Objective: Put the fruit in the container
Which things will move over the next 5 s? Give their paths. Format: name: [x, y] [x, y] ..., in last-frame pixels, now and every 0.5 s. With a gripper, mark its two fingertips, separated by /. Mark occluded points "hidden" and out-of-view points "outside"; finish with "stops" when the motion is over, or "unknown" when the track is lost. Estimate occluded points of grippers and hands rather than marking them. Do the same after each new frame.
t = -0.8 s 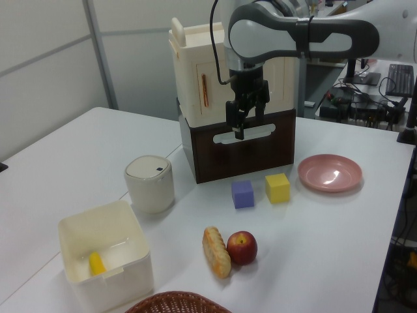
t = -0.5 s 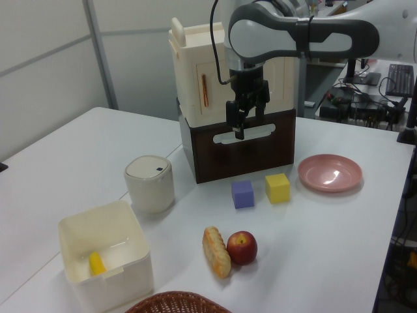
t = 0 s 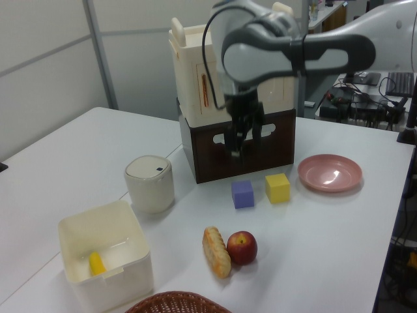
red apple: [242, 248] [242, 248] [242, 248] [241, 250] [239, 245] [210, 212] [166, 206] [141, 216] [127, 226] [114, 262] [113, 252]
bread roll: [216, 252] [216, 252] [216, 252] [215, 252] [215, 252] [229, 249] [232, 249] [230, 250] stops
yellow banana: [98, 269] [98, 269] [98, 269] [98, 269] [98, 269] [98, 269] [98, 269] [98, 269] [98, 269] [83, 257] [92, 266]
gripper: [257, 143]/[240, 161] [248, 200]/[238, 223] [248, 228]/[243, 253] [245, 237]/[241, 262] [243, 238]/[240, 260] [217, 198]/[211, 220] [170, 195]/[161, 217] [140, 212]/[129, 236] [134, 216]/[122, 241] [134, 217]/[121, 245] [164, 191]/[151, 215]

